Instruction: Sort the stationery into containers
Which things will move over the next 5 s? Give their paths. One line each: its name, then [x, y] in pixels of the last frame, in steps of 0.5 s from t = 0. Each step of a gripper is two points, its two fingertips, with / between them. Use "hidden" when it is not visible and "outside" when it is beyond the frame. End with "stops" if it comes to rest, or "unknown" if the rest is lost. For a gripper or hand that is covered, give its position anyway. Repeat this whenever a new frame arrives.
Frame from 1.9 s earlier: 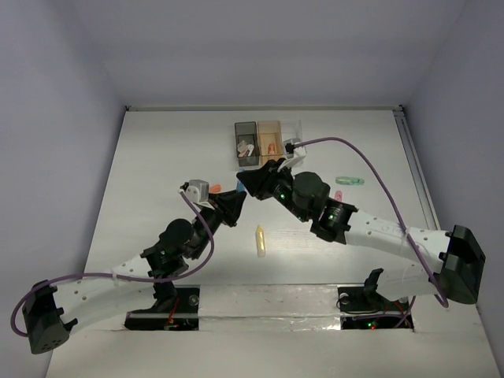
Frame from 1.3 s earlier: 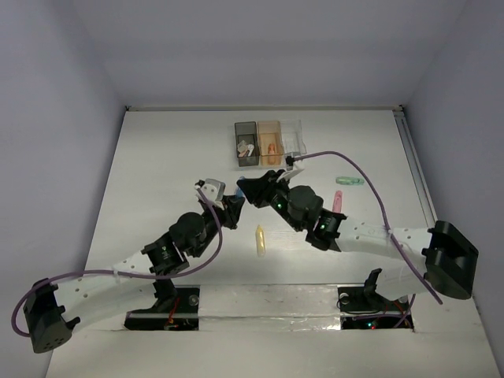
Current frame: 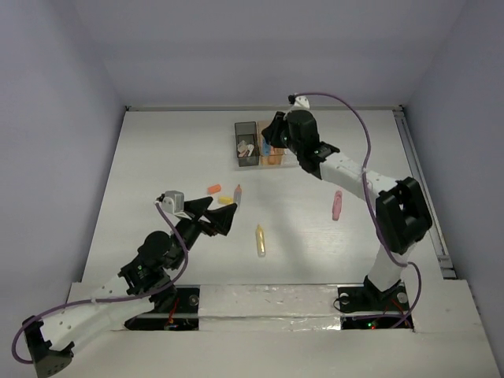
yellow highlighter: [261, 241] [261, 241] [261, 241] [261, 241] [261, 241] [260, 240] [261, 239] [240, 211] [230, 204] [226, 204] [224, 206]
robot's left gripper: [212, 197]/[236, 203] [213, 207]/[237, 213] [214, 206]/[238, 213] [218, 206]/[241, 215] [216, 208]/[239, 215] [209, 213]/[232, 214] [217, 225]/[235, 225] [227, 228]/[237, 229] [228, 223]/[238, 223] [224, 218]/[235, 219] [226, 216]/[232, 216]
robot's right gripper: [265, 131]/[270, 131] [267, 129]/[271, 129] [264, 133]/[282, 132] [328, 170]/[329, 170] [278, 214]/[283, 212] [251, 232]/[265, 226] [257, 233]/[261, 232] [236, 201]/[241, 200] [224, 194]/[229, 194] [222, 196]/[227, 195] [220, 201]/[224, 200]

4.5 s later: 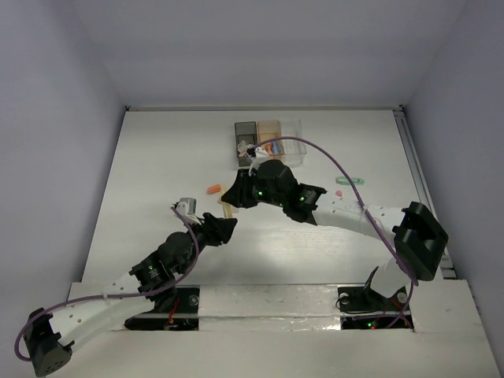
yellow highlighter: [226, 204] [224, 206] [222, 207] [218, 207] [209, 202] [199, 199] [194, 201] [194, 202] [194, 202] [216, 202] [249, 208]
yellow highlighter cap: [225, 200] [225, 200] hidden [225, 200] [225, 200] [225, 200] [226, 200] [226, 201] [227, 203] [238, 187] [263, 168]
robot's left gripper: [224, 218]/[235, 219] [226, 216]/[232, 216] [227, 216]/[230, 216] [224, 216]/[227, 216] [214, 208]/[217, 208] [205, 206]/[207, 206] [201, 209]/[204, 209] [201, 209]/[204, 209] [201, 209]/[204, 209] [222, 208]/[224, 208] [259, 216]/[260, 217]
robot's right gripper: [222, 196]/[227, 196] [220, 201]/[224, 200] [218, 204]/[222, 203] [218, 204]/[226, 202] [239, 188]/[239, 188] [216, 182]/[222, 176] [220, 195]/[227, 187] [220, 203]/[226, 196] [221, 202]/[223, 199] [228, 184]/[231, 182] [264, 159]/[267, 158]

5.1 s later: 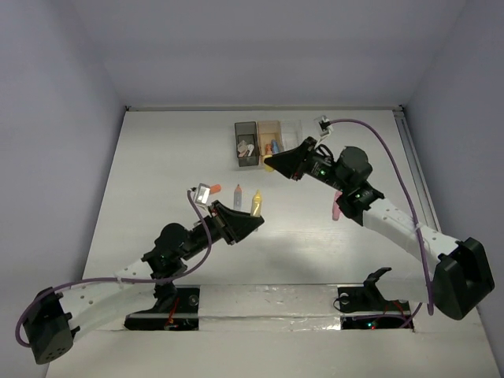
yellow highlighter: [256, 209] [261, 207] [265, 206] [265, 204] [265, 202] [263, 199] [262, 197] [261, 198] [260, 199] [260, 201] [259, 204]
yellow highlighter cap: [269, 164] [269, 168] [270, 170] [269, 171] [265, 175] [264, 176] [262, 178] [262, 180] [262, 182] [261, 184] [262, 186]
robot's left gripper: [261, 216]/[262, 217] [267, 213]/[268, 214] [271, 212]/[271, 213] [270, 209]/[270, 211] [270, 208]/[271, 209] [269, 205]/[270, 206] [268, 202]/[269, 204] [267, 204]/[267, 205] [267, 205]/[268, 207] [264, 206]/[266, 208] [264, 210]/[265, 211]
robot's right gripper: [266, 157]/[268, 156] [266, 162]/[267, 161] [268, 163]/[268, 162] [267, 164]/[267, 163] [262, 169]/[262, 167] [262, 170]/[263, 169] [259, 173]/[259, 171] [260, 177]/[260, 175] [258, 179]/[259, 177] [258, 181]/[259, 180] [256, 186]/[257, 184]

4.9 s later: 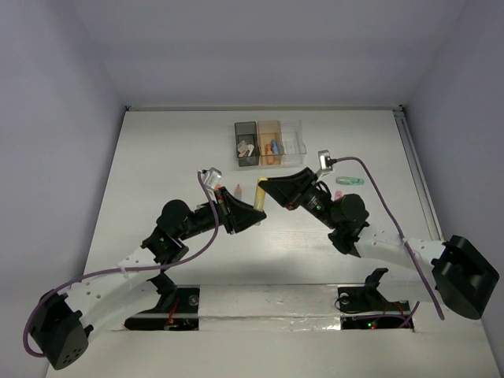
yellow highlighter: [259, 203] [257, 206] [254, 214] [286, 151] [292, 140] stops
yellow highlighter cap: [261, 186] [262, 189] [252, 196] [287, 138] [290, 131] [290, 137] stops
pink correction tape: [337, 205] [337, 205] [337, 205] [337, 205] [337, 205] [337, 205] [337, 205] [336, 205] [334, 206] [316, 206] [284, 202]
robot's left gripper: [263, 209]/[264, 211] [261, 212]/[262, 213] [228, 183]/[241, 198] [217, 194]/[235, 204] [223, 200]/[240, 209] [226, 200]/[242, 209] [231, 203]/[246, 214] [232, 205]/[246, 217] [242, 211]/[255, 224] [254, 220]/[270, 230] [263, 215]/[281, 222]
robot's right gripper: [258, 185]/[258, 183] [259, 188]/[259, 187] [250, 190]/[253, 189] [286, 122]/[290, 123] [289, 121]/[293, 121] [293, 137]/[310, 139] [325, 186]/[344, 191] [328, 192]/[343, 196] [333, 199]/[338, 200] [318, 193]/[323, 195] [280, 194]/[285, 195]

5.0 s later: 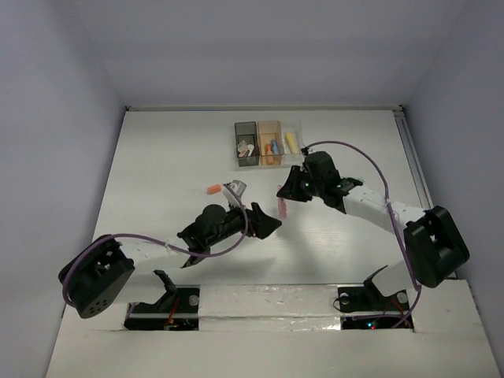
pink correction tape: [282, 202] [272, 197] [271, 196] [271, 194] [267, 194] [263, 197] [254, 203] [252, 198] [246, 187] [248, 191] [248, 192]
robot's left gripper: [263, 215]/[281, 221] [263, 209]/[281, 213] [272, 207]/[276, 208] [271, 207]/[274, 207] [268, 205]/[270, 206] [264, 203]/[266, 204] [253, 209]/[256, 210] [252, 206]/[255, 207] [248, 195]/[250, 196] [250, 199]/[253, 200] [249, 199]/[252, 200]
robot's right gripper: [278, 194]/[283, 195] [267, 190]/[271, 191] [267, 189]/[271, 190] [268, 188]/[272, 188] [265, 189]/[269, 189] [261, 193]/[265, 193] [252, 202]/[256, 202] [250, 203]/[258, 205] [256, 192]/[277, 192] [235, 172]/[257, 169] [240, 178]/[248, 177]

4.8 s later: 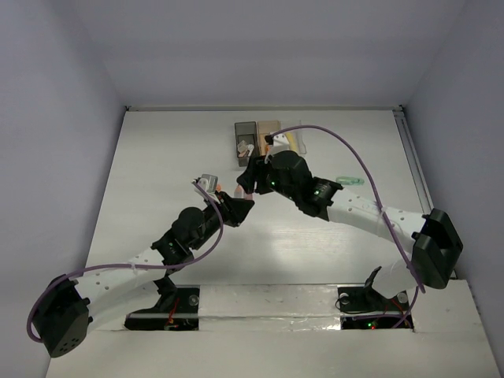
pink correction tape: [249, 191] [248, 193] [247, 195] [254, 181] [267, 149] [272, 132] [270, 137] hidden [269, 139] stops
robot's left gripper: [250, 199]/[252, 200] [249, 201]/[252, 202] [248, 203]/[250, 204] [235, 194]/[248, 197] [221, 198]/[244, 203] [219, 203]/[243, 207] [219, 210]/[245, 212] [217, 209]/[242, 208] [210, 208]/[233, 206] [209, 213]/[232, 211] [214, 218]/[235, 217]
robot's right gripper: [238, 177]/[252, 175] [240, 183]/[246, 182] [240, 185]/[245, 185] [244, 177]/[249, 177] [264, 133]/[269, 134] [264, 121]/[270, 121] [261, 130]/[279, 129] [252, 165]/[254, 164] [235, 199]/[250, 193] [232, 198]/[244, 194] [236, 195]/[241, 193]

